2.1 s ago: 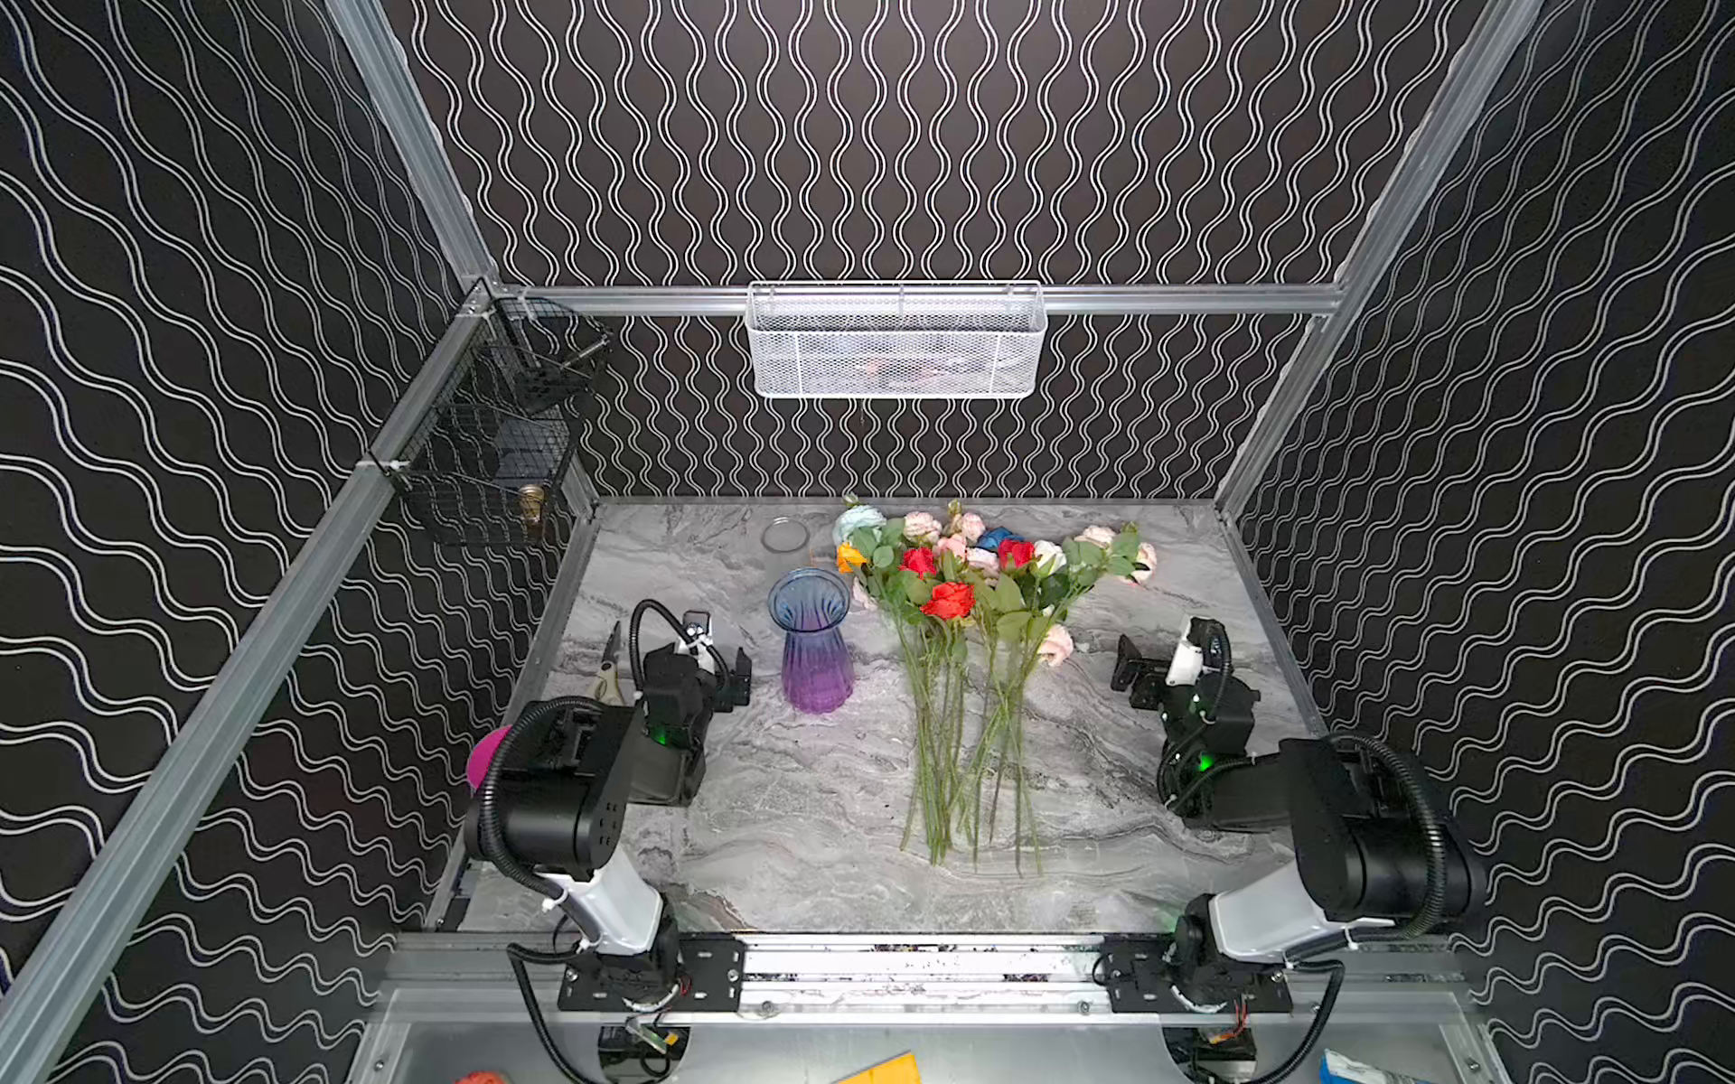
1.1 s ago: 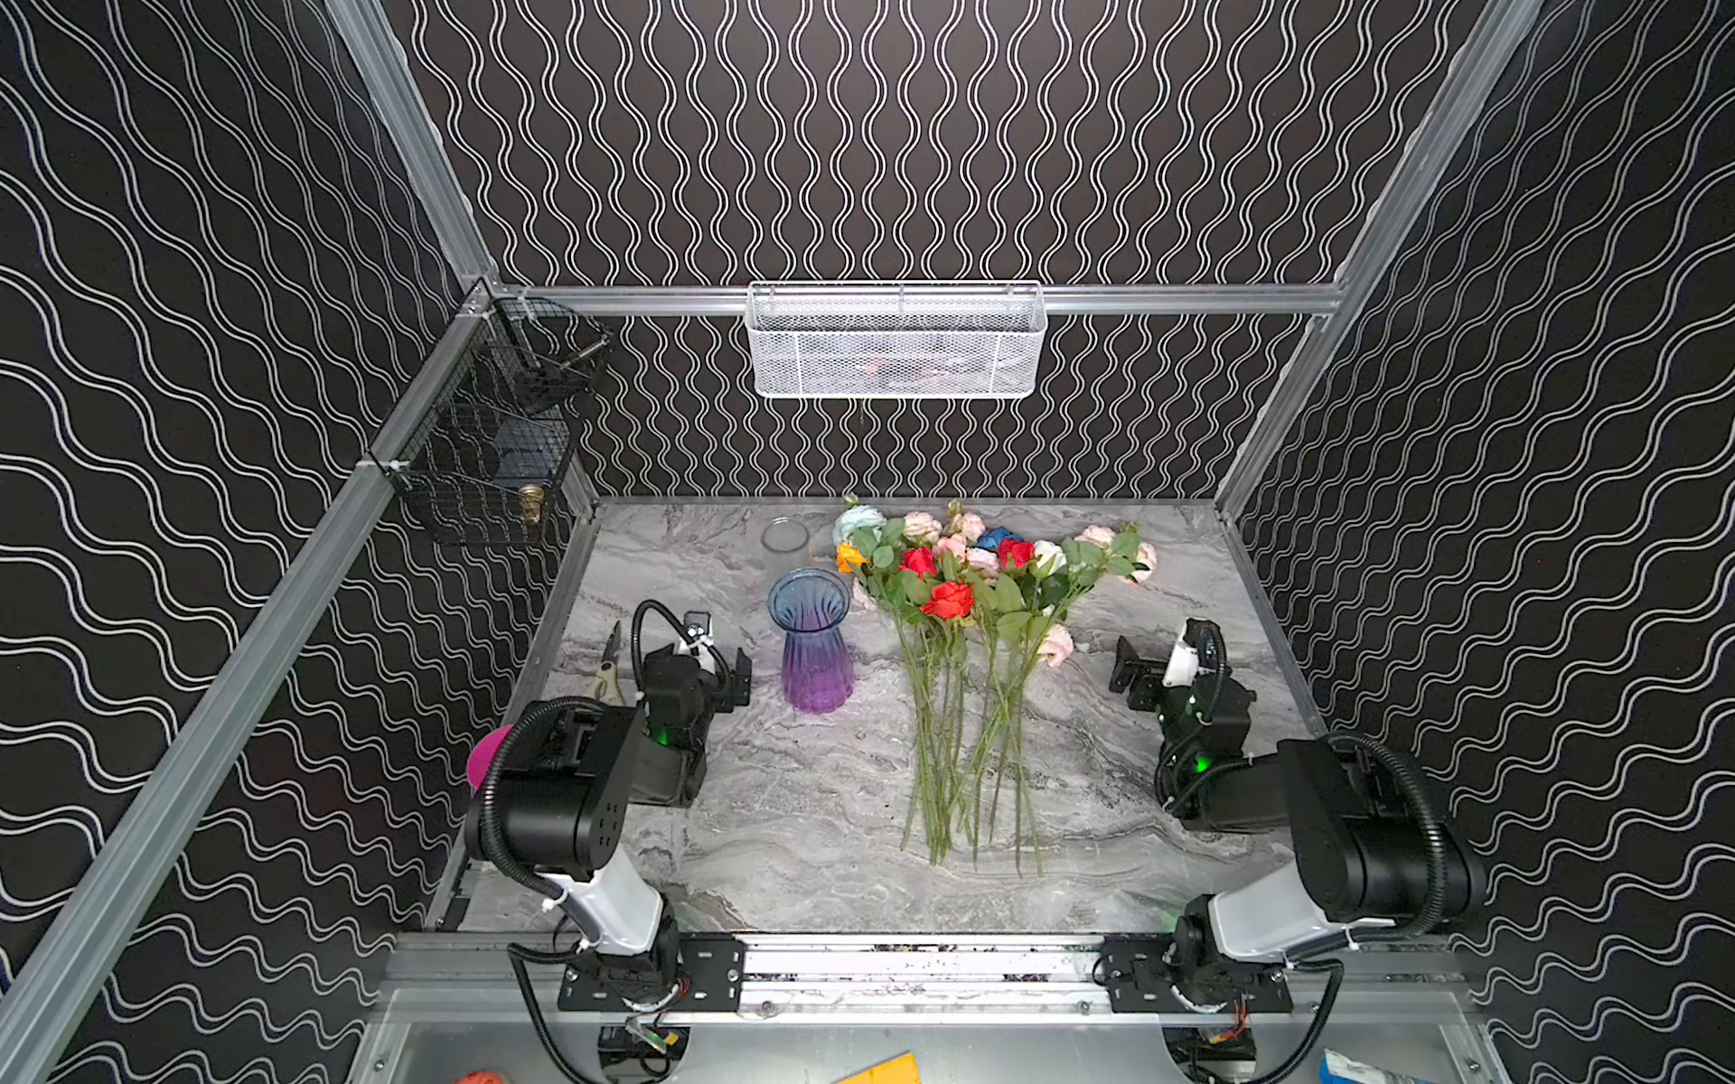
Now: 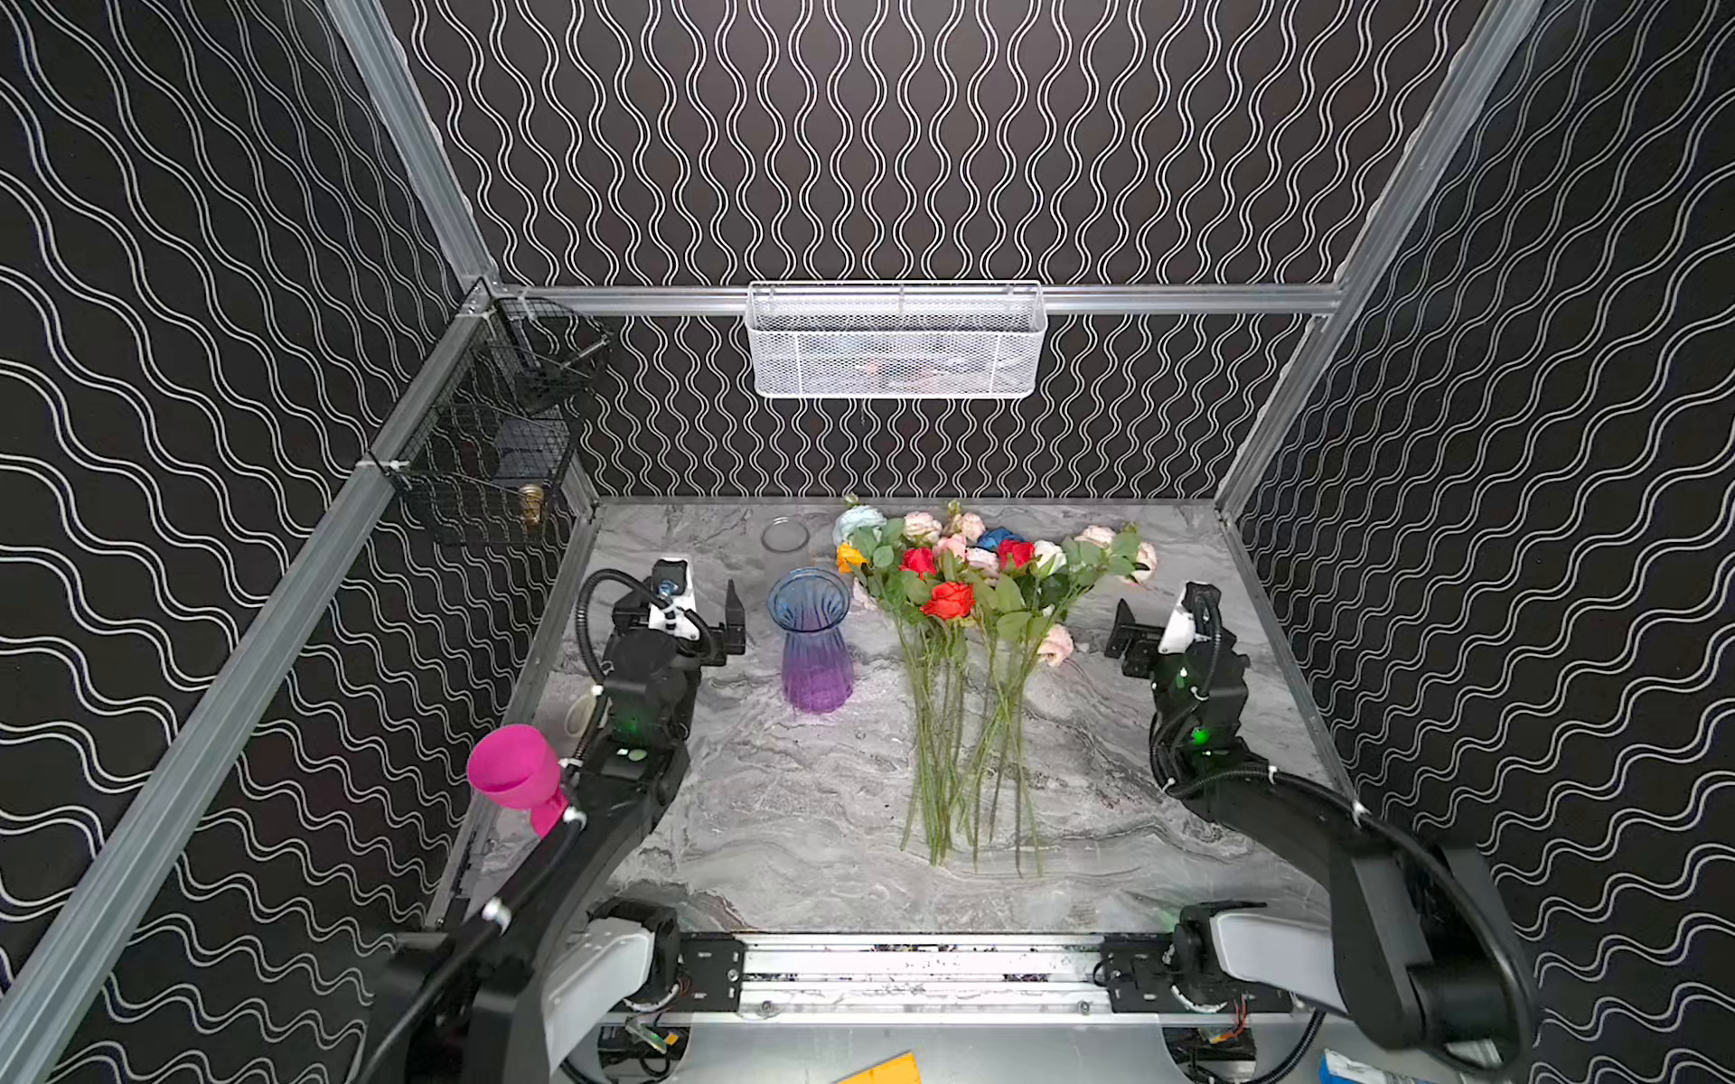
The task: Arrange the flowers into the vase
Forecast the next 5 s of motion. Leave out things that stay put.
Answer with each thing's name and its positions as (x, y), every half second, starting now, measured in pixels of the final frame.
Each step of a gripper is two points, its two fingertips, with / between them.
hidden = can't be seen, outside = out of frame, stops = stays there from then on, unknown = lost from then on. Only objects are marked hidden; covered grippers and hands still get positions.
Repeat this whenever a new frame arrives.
blue-purple glass vase: (811, 642) (811, 642) (811, 642) (811, 642) (811, 642) (813, 640) (825, 644) (839, 650) (846, 684) (846, 702) (846, 713)
robot's left gripper: (652, 580)/(729, 583) (590, 571)/(673, 548) (697, 673)/(757, 658) (724, 734)/(773, 713) (720, 738)/(770, 716) (709, 734)/(763, 712) (703, 732)/(760, 710) (702, 730)/(760, 708) (700, 655)/(760, 635) (718, 566)/(775, 541) (737, 587)/(790, 565)
robot's right gripper: (1124, 602)/(1196, 610) (1149, 524)/(1190, 548) (909, 552)/(937, 555) (823, 589)/(858, 585) (832, 590)/(855, 588) (835, 584)/(852, 582) (839, 598)/(843, 597) (856, 607)/(861, 606) (870, 657)/(875, 655) (856, 666)/(872, 662) (916, 597)/(955, 589)

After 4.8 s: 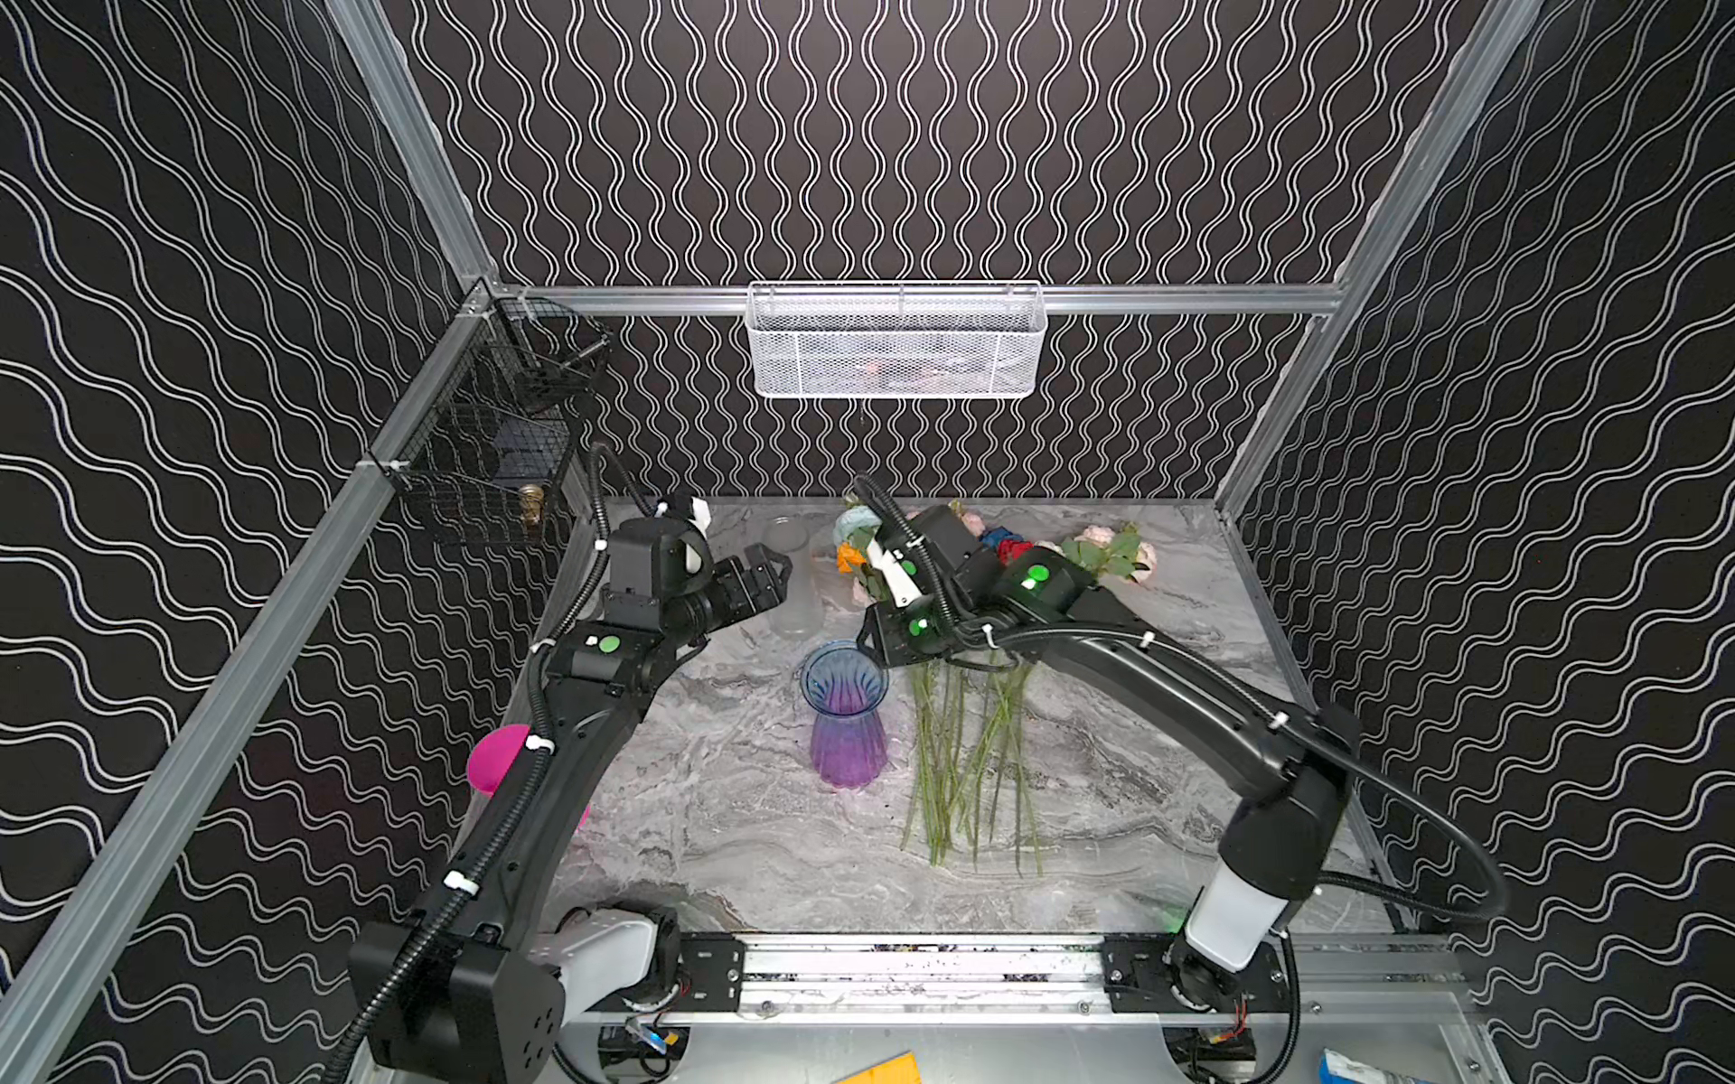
pale blue-white flower stem: (903, 629) (903, 629) (903, 629) (903, 629) (907, 622) (920, 562) (939, 511) (960, 434) (953, 365) (902, 376) (862, 395)
robot's right gripper: (860, 644)/(886, 637) (1043, 603)/(1079, 606) (927, 643)/(931, 643) (898, 640)/(905, 638) (907, 634)/(908, 634) (927, 580)/(928, 580) (966, 529)/(967, 529) (972, 517)/(973, 517) (969, 429)/(970, 429) (887, 447)/(887, 446) (861, 543)/(861, 543)

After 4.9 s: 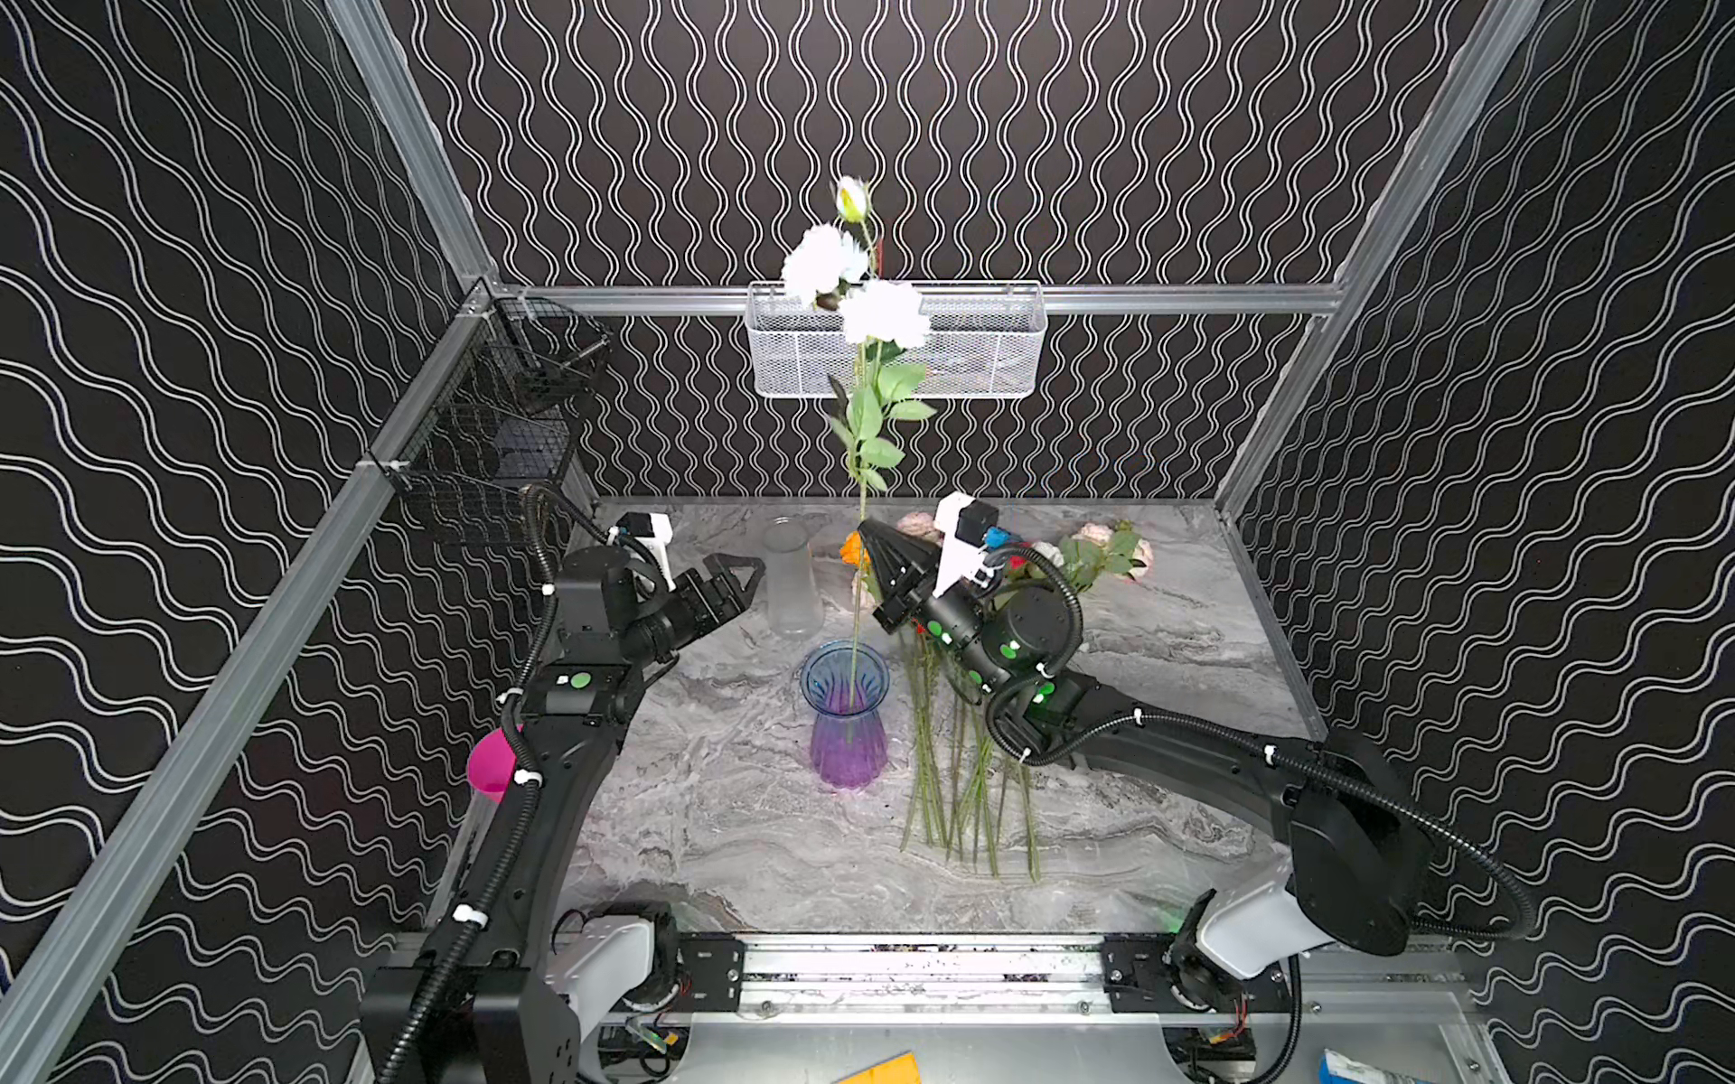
pale blue-white flower stem: (862, 385) (864, 438) (867, 477) (886, 488) stops
orange-red rose: (946, 691) (946, 691) (946, 691) (946, 691) (946, 691) (949, 688) (958, 675) (1007, 629) (963, 582) (894, 537) (832, 520)
robot's left gripper: (720, 589)/(760, 564) (726, 592)/(764, 566) (728, 592)/(765, 566) (718, 600)/(756, 570) (713, 607)/(750, 576) (719, 609)/(754, 578) (721, 611)/(756, 580) (735, 605)/(765, 577) (741, 587)/(765, 563) (682, 608)/(717, 569) (681, 608)/(708, 569)
robot's right gripper: (865, 525)/(865, 525) (864, 585)/(872, 580) (882, 587)/(900, 576) (971, 582)/(976, 581) (960, 650)/(968, 650) (961, 680)/(979, 680) (966, 679)/(968, 679) (1012, 628)/(1013, 628) (1043, 567)/(1045, 566) (951, 491)/(952, 489) (841, 534)/(843, 533)

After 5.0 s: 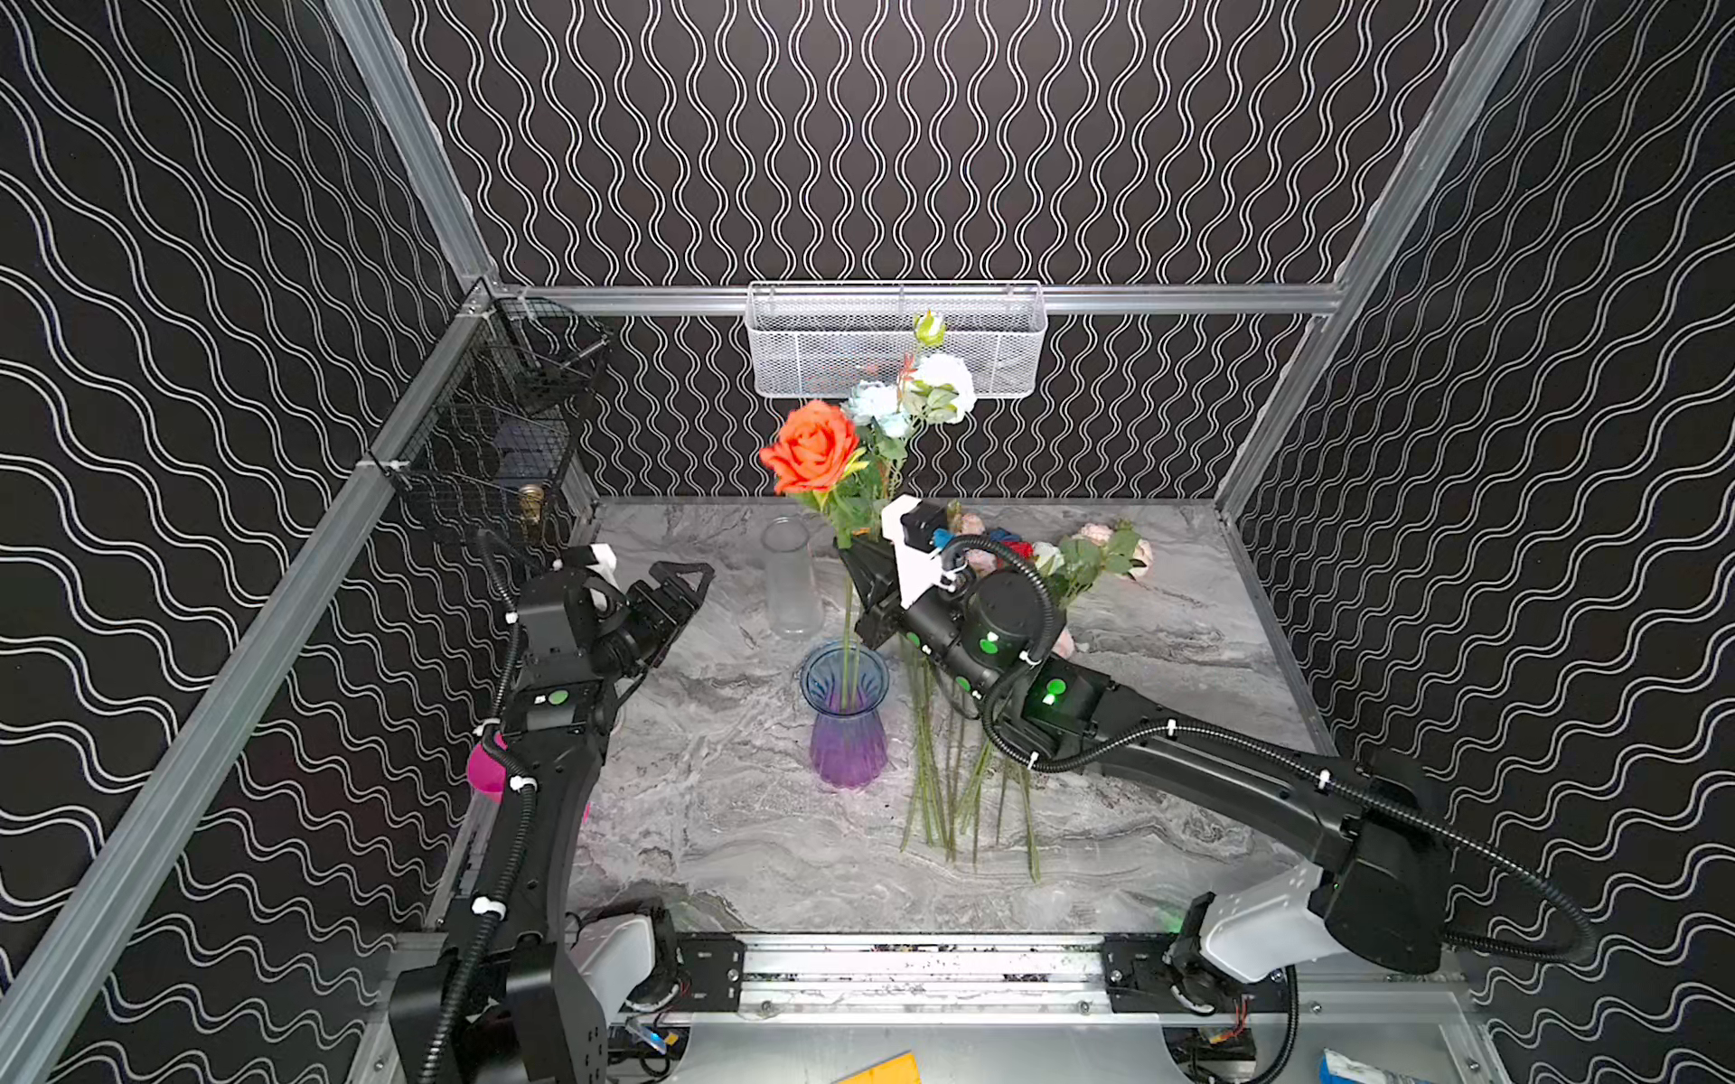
orange-red rose: (830, 526) (830, 581) (829, 600) stops
yellow rose: (900, 650) (900, 650) (900, 650) (900, 650) (900, 650) (900, 650) (900, 650) (900, 650) (900, 649) (911, 632) (971, 592)
robot's left gripper: (682, 608)/(708, 568) (687, 607)/(710, 567) (687, 606)/(710, 567) (693, 651)/(723, 614) (683, 698)/(722, 662) (708, 715)/(741, 684) (721, 711)/(750, 683) stops
robot's right gripper: (839, 540)/(841, 539) (838, 591)/(861, 576) (882, 606)/(913, 587) (982, 635)/(1023, 630) (992, 637)/(1002, 637) (991, 641)/(1007, 641) (981, 650)/(992, 650) (906, 644)/(920, 643) (890, 640)/(905, 638) (903, 636)/(905, 636) (952, 610)/(953, 610)

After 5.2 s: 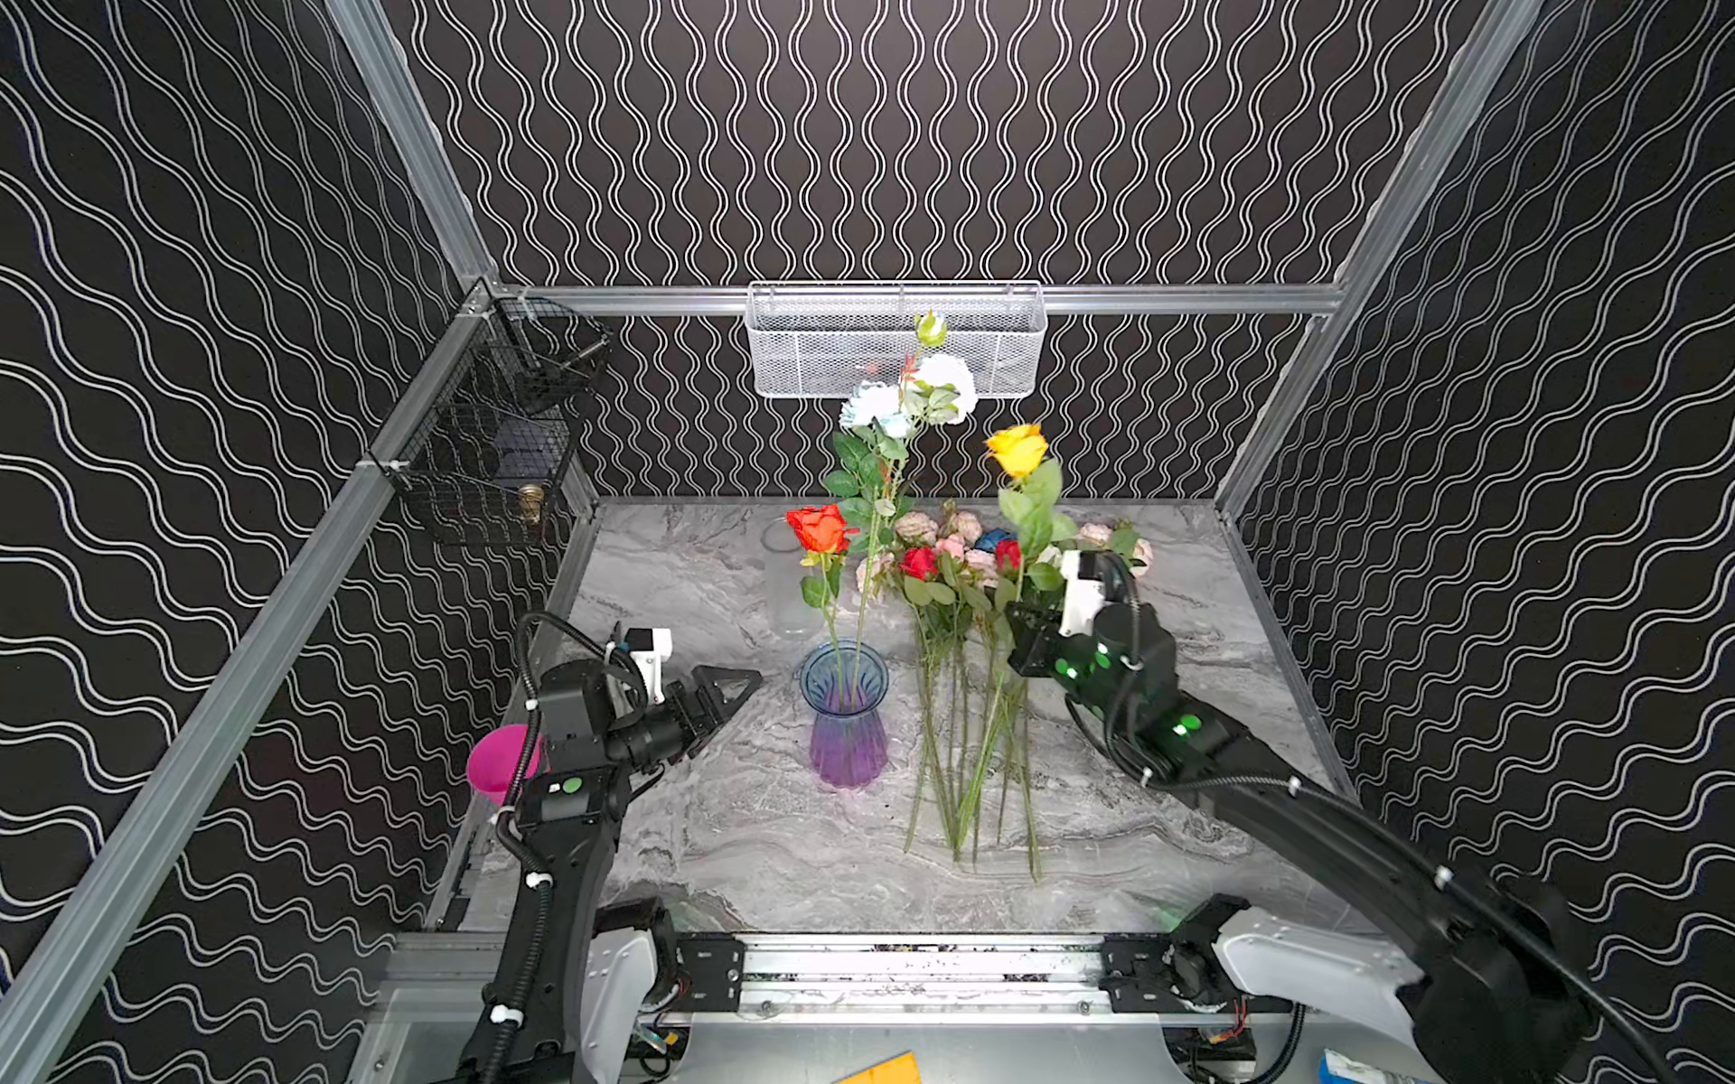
yellow rose: (1017, 566) (1049, 442) (899, 442) (795, 513) (712, 608) (703, 628) stops
robot's right gripper: (1010, 605)/(1011, 605) (995, 522)/(996, 521) (885, 477)/(886, 476) (849, 558)/(859, 550) (861, 566)/(879, 551) (872, 566)/(892, 550) (1001, 579)/(1017, 575) (979, 654)/(994, 654) (911, 661)/(925, 661) (905, 670)/(916, 670) (936, 637)/(937, 637)

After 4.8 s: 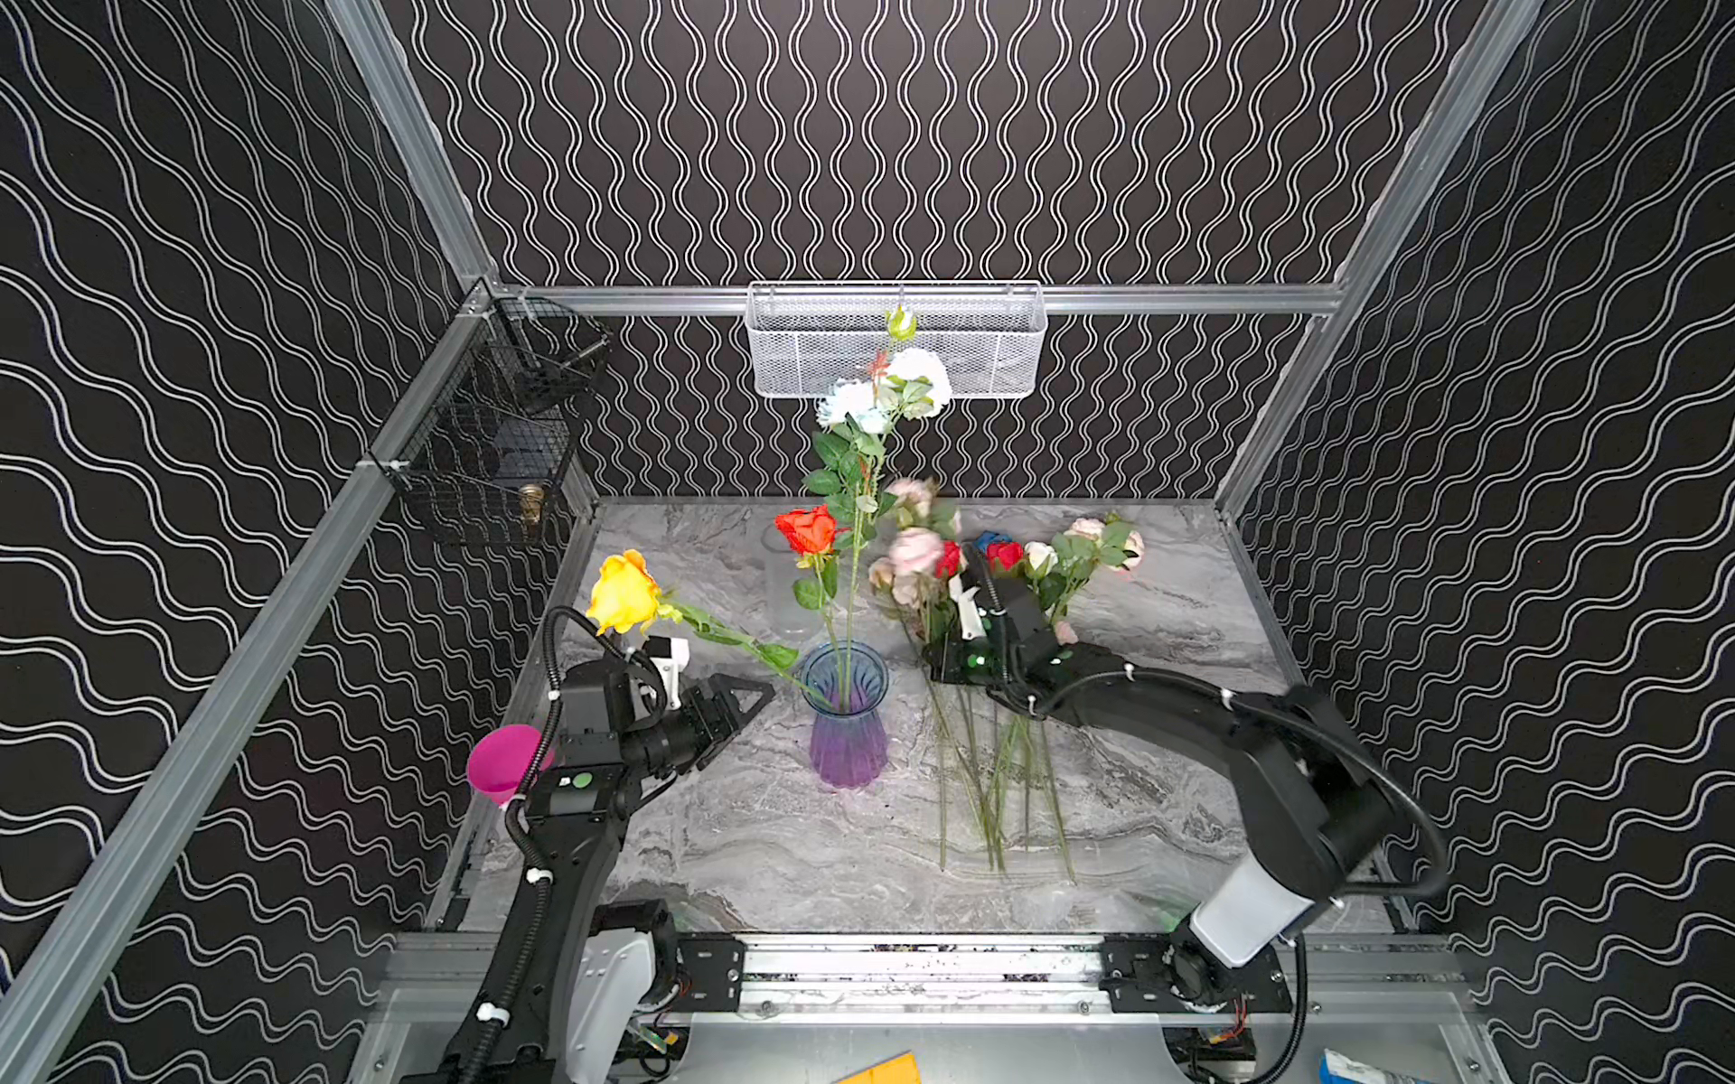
pink multi-bloom flower stem: (922, 615) (941, 585) (946, 621) (940, 642) stops
red rose: (954, 648) (946, 650) (943, 653) (930, 659) stops
robot's right gripper: (925, 651)/(926, 651) (942, 630)/(943, 630) (955, 659)/(956, 659) (973, 655)/(983, 658) (929, 673)/(939, 672) (917, 772)/(930, 766) (915, 809)/(930, 800) (933, 798)/(933, 798) (944, 771)/(944, 771) (969, 753)/(970, 753) (949, 713)/(977, 708)

